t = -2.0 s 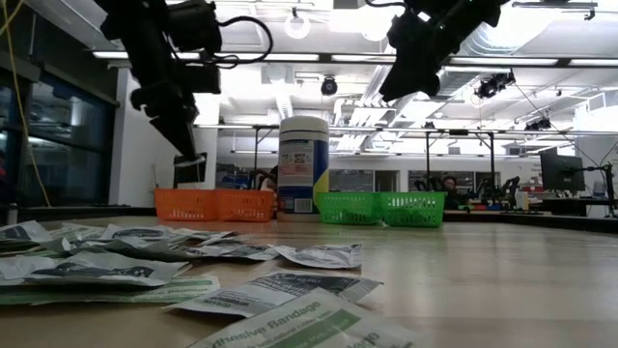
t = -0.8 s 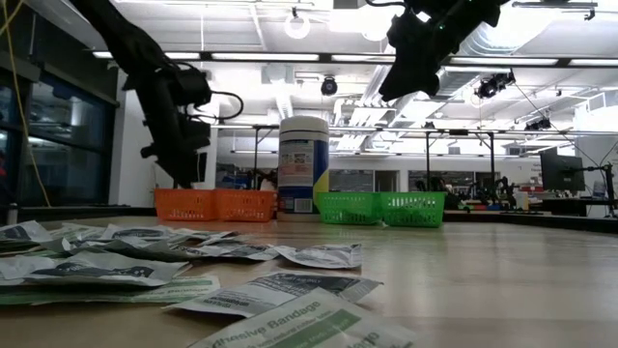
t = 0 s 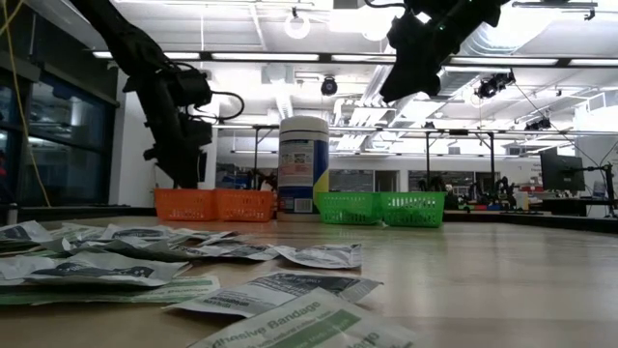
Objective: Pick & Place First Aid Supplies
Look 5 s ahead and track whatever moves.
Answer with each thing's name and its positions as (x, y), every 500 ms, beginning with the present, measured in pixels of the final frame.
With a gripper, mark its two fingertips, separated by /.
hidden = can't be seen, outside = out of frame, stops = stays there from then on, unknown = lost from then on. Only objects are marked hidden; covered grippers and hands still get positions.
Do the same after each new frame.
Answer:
green and white adhesive bandage: (172, 232) (172, 232) (172, 232) (172, 232) (172, 232) (172, 232) (172, 232) (172, 232) (177, 232) (180, 211) (267, 99)
robot's left gripper: (188, 179)/(195, 179) (192, 147)/(196, 145) (203, 125)/(201, 121) (177, 130)/(166, 129) (165, 167)/(140, 166) (172, 198)/(151, 203) (166, 228)/(143, 235) (159, 243)/(146, 245) (155, 244)/(154, 244) (180, 188)/(180, 188) (259, 71)/(259, 71)
robot's right gripper: (381, 95)/(384, 101) (381, 96)/(384, 102) (381, 96)/(384, 102) (381, 96)/(384, 102) (381, 96)/(384, 102) (381, 96)/(385, 102) (382, 96)/(385, 102) (383, 96)/(385, 103) (383, 97)/(386, 103) (382, 93)/(385, 100) (359, 53)/(358, 62)

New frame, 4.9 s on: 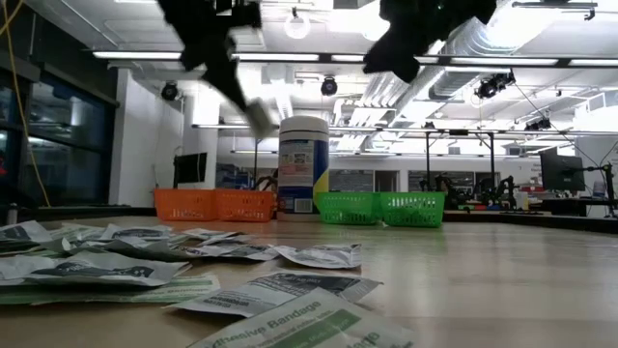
green and white adhesive bandage: (258, 119) (301, 26) (312, 8) (311, 8) (310, 8) (311, 11) (338, 46) (388, 114) (414, 166) (415, 198) hidden
robot's left gripper: (247, 97)/(247, 97) (285, 5)/(285, 5) outside outside outside outside outside outside outside outside outside
robot's right gripper: (364, 62)/(363, 71) (340, 14)/(339, 25) outside/(327, 16) outside/(313, 17) (313, 10)/(314, 16) (314, 17)/(314, 17) (335, 49)/(335, 49) (411, 121)/(411, 121) (430, 171)/(430, 171) (430, 198)/(430, 198) (427, 196)/(431, 197)

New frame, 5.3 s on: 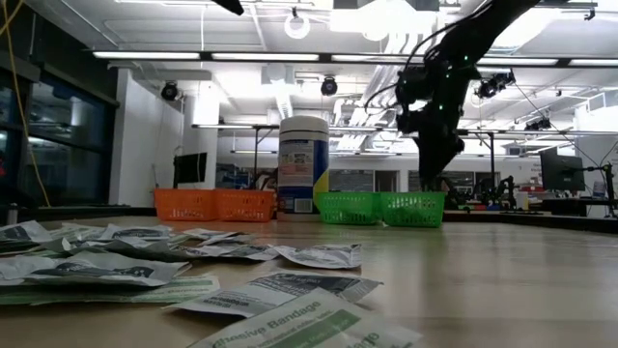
white packet with dark print: (19, 234) (19, 234) (19, 234) (19, 234) (19, 234) (20, 234) (21, 234) (24, 234) (17, 227) (42, 191) (142, 123)
robot's left gripper: outside (225, 21)/(229, 22) (201, 87)/(202, 84) (106, 129)/(87, 117) (68, 164)/(40, 142) (24, 202)/outside (12, 214)/outside (21, 226)/outside (8, 224)/(6, 223) (11, 167)/(11, 166) (149, 85)/(149, 85)
robot's right gripper: (423, 180)/(430, 183) (427, 142)/(432, 147) (429, 112)/(433, 119) (429, 111)/(433, 119) (428, 110)/(433, 118) (429, 110)/(433, 118) (429, 110)/(433, 118) (428, 110)/(433, 118) (428, 110)/(433, 118) (428, 110)/(432, 118) (418, 97)/(420, 109)

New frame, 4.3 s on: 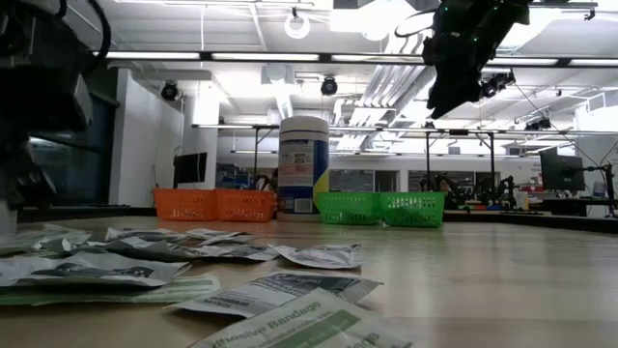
white packet with dark print: (2, 218) (102, 150) (201, 82) (266, 45) (306, 30) (309, 32) (310, 31) (311, 28) (341, 55) (364, 96) (365, 140)
robot's left gripper: outside (84, 125)/(84, 125) (201, 42)/(201, 42) (277, 8)/(277, 8) (301, 6)/(301, 6) (304, 7)/(304, 7) (305, 7)/(305, 7) (305, 6)/(307, 5) outside outside outside
robot's right gripper: (428, 110)/(433, 118) (426, 107)/(429, 116) (402, 74)/(400, 89) (367, 22)/(361, 40) (341, 19)/(338, 38) (313, 19)/(311, 41) (311, 26)/(311, 30) (312, 23)/(312, 24) (337, 52)/(337, 52) (372, 93)/(372, 93) (361, 145)/(361, 145)

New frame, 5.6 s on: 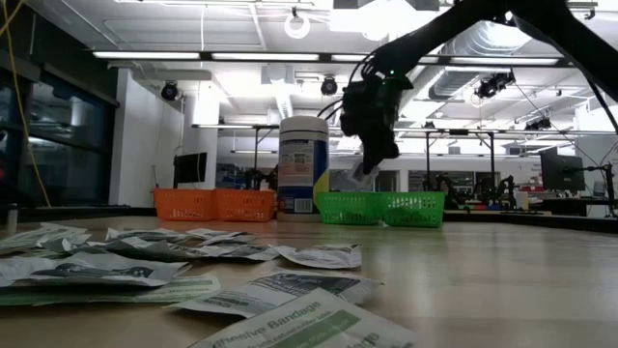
robot's left gripper: outside outside outside (189, 9)/outside (203, 12)/outside (174, 105)/(169, 83) (113, 182)/(121, 158) (96, 200)/(115, 177) (104, 229)/(126, 208) (121, 221)/(143, 195) (129, 225)/(146, 202)
robot's right gripper: (367, 172)/(367, 172) (368, 180)/(370, 182) (375, 152)/(378, 157) (395, 100)/(397, 106) (412, 75)/(413, 83) (443, 67)/(439, 81) (455, 72)/(447, 87) stops

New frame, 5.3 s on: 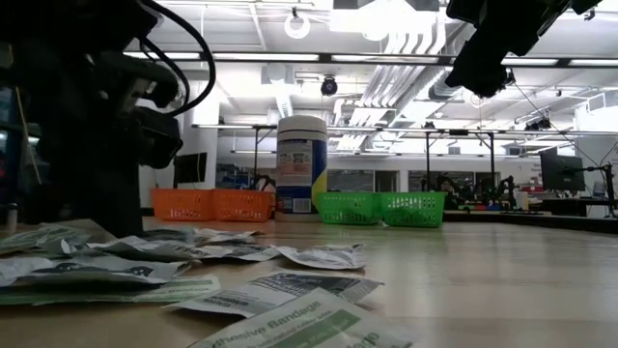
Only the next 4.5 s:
white packet with dark print: (145, 248) (188, 187) (237, 119) (300, 38) (309, 14) (309, 14) (308, 15) (315, 27) (330, 57) (339, 75)
robot's left gripper: (133, 218)/(134, 215) (158, 176)/(158, 176) (224, 91)/(224, 91) (283, 8)/(283, 8) outside outside outside outside outside outside
robot's right gripper: (455, 69)/(447, 84) (458, 65)/(450, 82) (442, 45)/(433, 63) (378, 24)/(372, 44) (361, 7)/(354, 29) outside/(321, 29) (315, 8)/(311, 26) (312, 16)/(312, 17) (318, 40)/(318, 40) (359, 93)/(359, 93)

